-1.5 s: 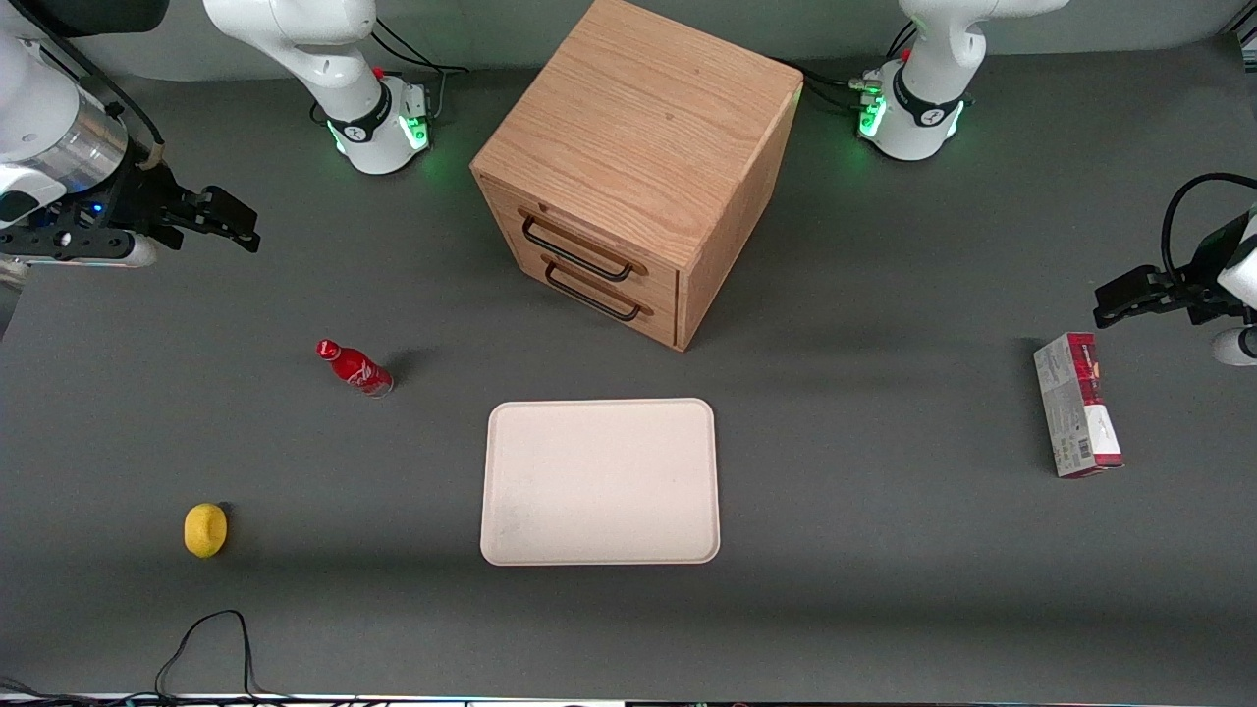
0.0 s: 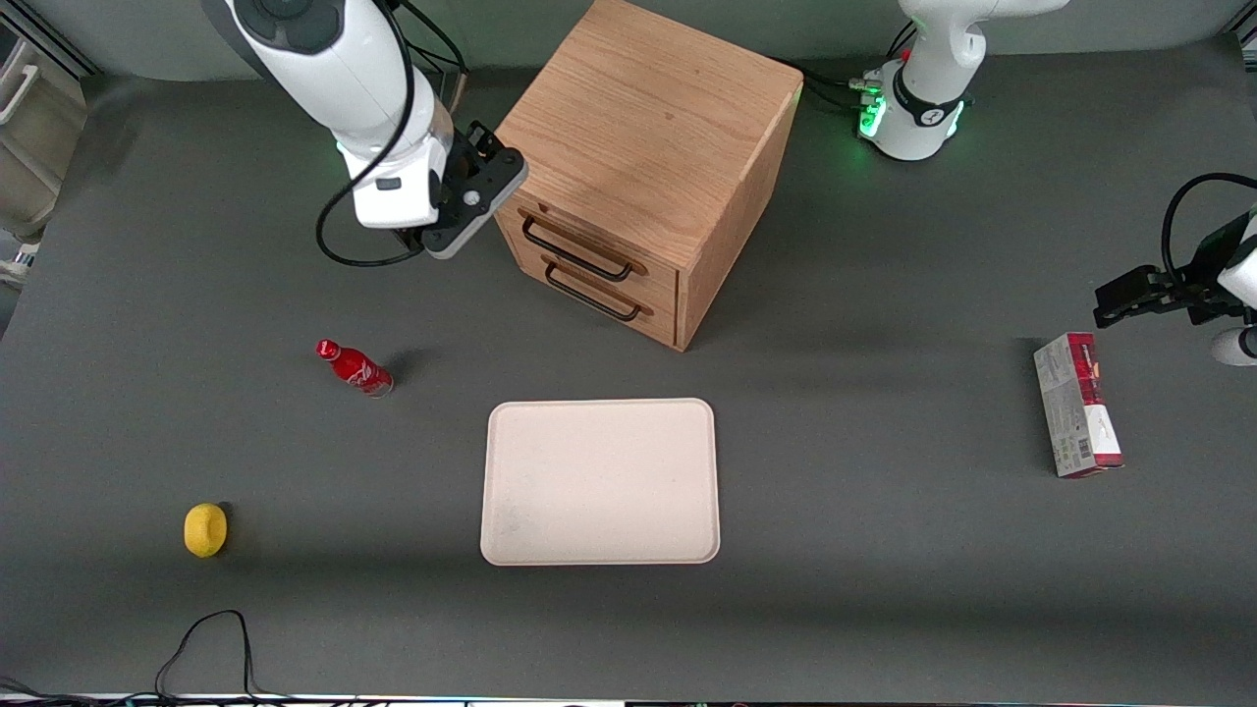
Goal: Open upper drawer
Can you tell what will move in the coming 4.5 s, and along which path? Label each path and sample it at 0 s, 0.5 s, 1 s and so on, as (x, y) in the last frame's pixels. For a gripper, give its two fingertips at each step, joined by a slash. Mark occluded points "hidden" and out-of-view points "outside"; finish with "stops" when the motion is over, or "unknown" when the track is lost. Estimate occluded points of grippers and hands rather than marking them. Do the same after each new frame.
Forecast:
upper wooden drawer with black handle: (632, 165) (632, 165) (632, 165) (632, 165) (632, 165) (602, 211) (561, 274) (536, 313) stops
left gripper: (511, 173)/(499, 157) (547, 223)/(533, 202) (570, 242)/(556, 221) (580, 254)/(568, 237) (581, 257)/(572, 243) (547, 304)/(540, 290) (501, 364)/(492, 350) (455, 390)/(446, 375) (374, 372)/(372, 357) (214, 355)/(212, 342)

